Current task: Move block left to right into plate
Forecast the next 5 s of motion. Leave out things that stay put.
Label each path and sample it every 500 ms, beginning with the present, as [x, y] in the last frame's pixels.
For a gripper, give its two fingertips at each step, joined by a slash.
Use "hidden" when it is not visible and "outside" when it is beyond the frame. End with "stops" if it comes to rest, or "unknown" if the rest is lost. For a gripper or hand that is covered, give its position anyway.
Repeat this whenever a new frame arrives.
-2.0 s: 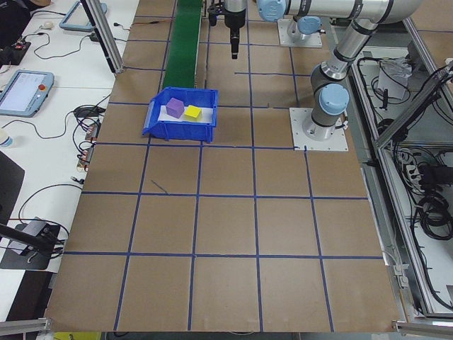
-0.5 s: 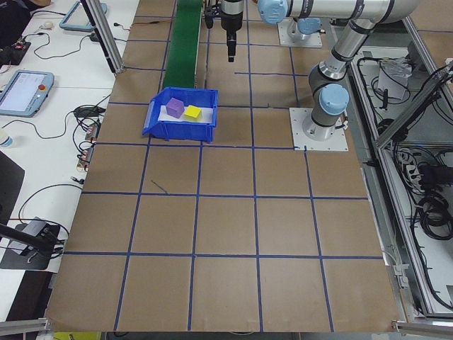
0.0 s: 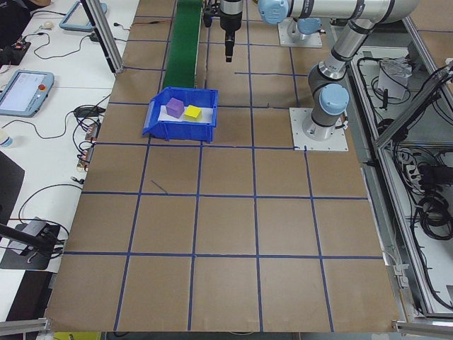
yellow block: [193, 114] [193, 114] [193, 114] [193, 114] [193, 114] [193, 114] [193, 114] [192, 112] [192, 95] [191, 78] [188, 67]
robot's left gripper: [229, 61]/[230, 47] [229, 61]/[230, 47] [215, 74]/[218, 60] [201, 94]/[206, 80] [193, 106]/[198, 92] [192, 115]/[197, 100] [192, 122]/[197, 107] [191, 121]/[194, 113] [188, 116]/[192, 109] [188, 87]/[192, 81] [189, 67]/[192, 60]

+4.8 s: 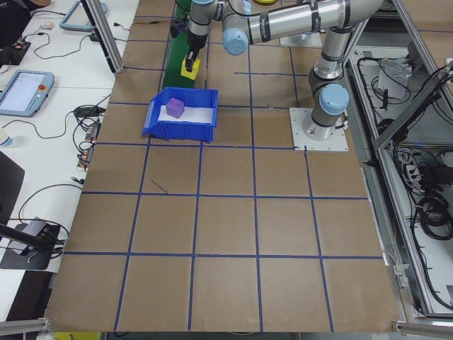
yellow block: [190, 68] [186, 67] [182, 67] [180, 70] [180, 69] [180, 67] hidden hidden hidden [183, 45] [183, 43]
robot's left gripper: [189, 72]/[192, 65] [185, 66]/[188, 59] [182, 71]/[184, 63] [178, 75]/[182, 62] [174, 75]/[177, 62] [169, 92]/[174, 79] [170, 107]/[177, 94] [172, 111]/[180, 98] [174, 111]/[182, 97] [175, 113]/[182, 98] [175, 114]/[182, 99]

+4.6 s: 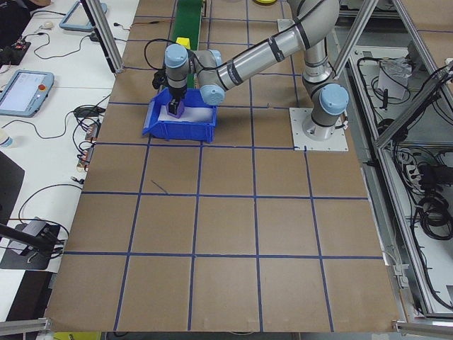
yellow block: [183, 45] [183, 42] [184, 38] [184, 35] [185, 31] [185, 28] [186, 24] [186, 21] [187, 17] [187, 14] [187, 11]
robot's right gripper: outside outside outside outside outside outside outside [188, 2]/outside [186, 6]/outside [187, 10]/[190, 4] [190, 13]/[190, 11]

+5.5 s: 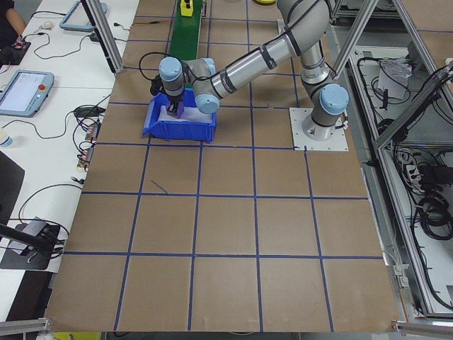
purple block: [175, 108] [173, 98] [171, 88] [171, 80] [177, 79] [183, 77] [186, 74] [187, 69] [188, 65] [189, 60] [190, 56]
robot's left gripper: [175, 113]/[180, 102] [173, 112]/[178, 101] [170, 101]/[175, 90] [171, 78]/[177, 67] [177, 72]/[184, 61] [177, 73]/[185, 62] [176, 77]/[185, 63] [180, 70]/[189, 56] [208, 59]/[216, 44] [218, 57]/[225, 42] [220, 58]/[226, 46]
robot's right gripper: [188, 8]/[189, 7] outside outside outside outside outside outside outside outside [208, 8]/[206, 2] [207, 6]/outside

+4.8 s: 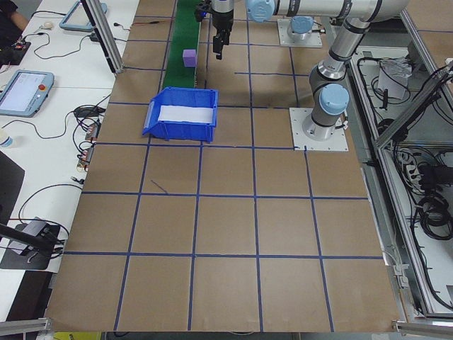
purple block: [190, 58] [190, 54] [191, 50] [191, 46] [191, 42] [192, 38] [192, 34] [193, 30] [193, 27] [193, 23] [194, 21]
robot's right gripper: [208, 6]/[206, 0] [206, 6]/[204, 0] [202, 8]/[201, 2] [198, 8]/[198, 3] [197, 9]/[198, 5] [198, 11]/[198, 6] [198, 11]/[198, 8] [196, 12]/[196, 8] [194, 13]/[194, 10] [195, 15]/[195, 12] [196, 18]/[196, 15]

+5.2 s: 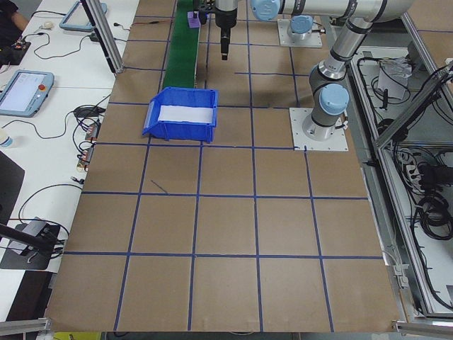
robot's right gripper: [195, 19]/[195, 16] [194, 19]/[194, 16] [195, 12]/[195, 11] outside outside outside outside outside outside outside outside

